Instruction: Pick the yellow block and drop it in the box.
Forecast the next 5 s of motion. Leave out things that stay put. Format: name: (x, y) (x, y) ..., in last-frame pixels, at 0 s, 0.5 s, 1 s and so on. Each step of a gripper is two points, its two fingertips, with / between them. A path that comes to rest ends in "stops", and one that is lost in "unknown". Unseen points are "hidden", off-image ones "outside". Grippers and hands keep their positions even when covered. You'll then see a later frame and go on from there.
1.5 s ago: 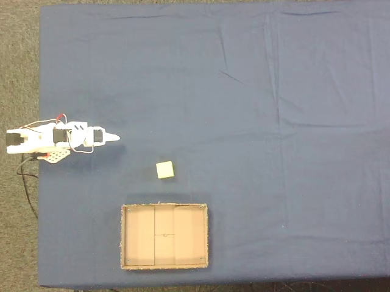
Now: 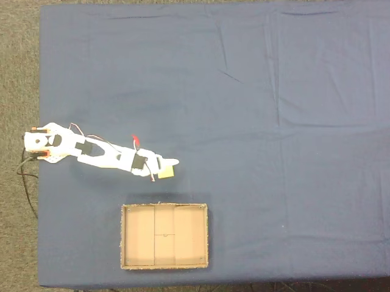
yellow block: (165, 170) (164, 170) (154, 192) (144, 226) (150, 229) (157, 231) stops
gripper: (151, 169)/(173, 163) (158, 173)/(169, 170) (134, 189)/(144, 188) (146, 226)/(156, 227) (142, 227)/(160, 230) (115, 134)/(116, 134) (118, 137)/(118, 137) stops

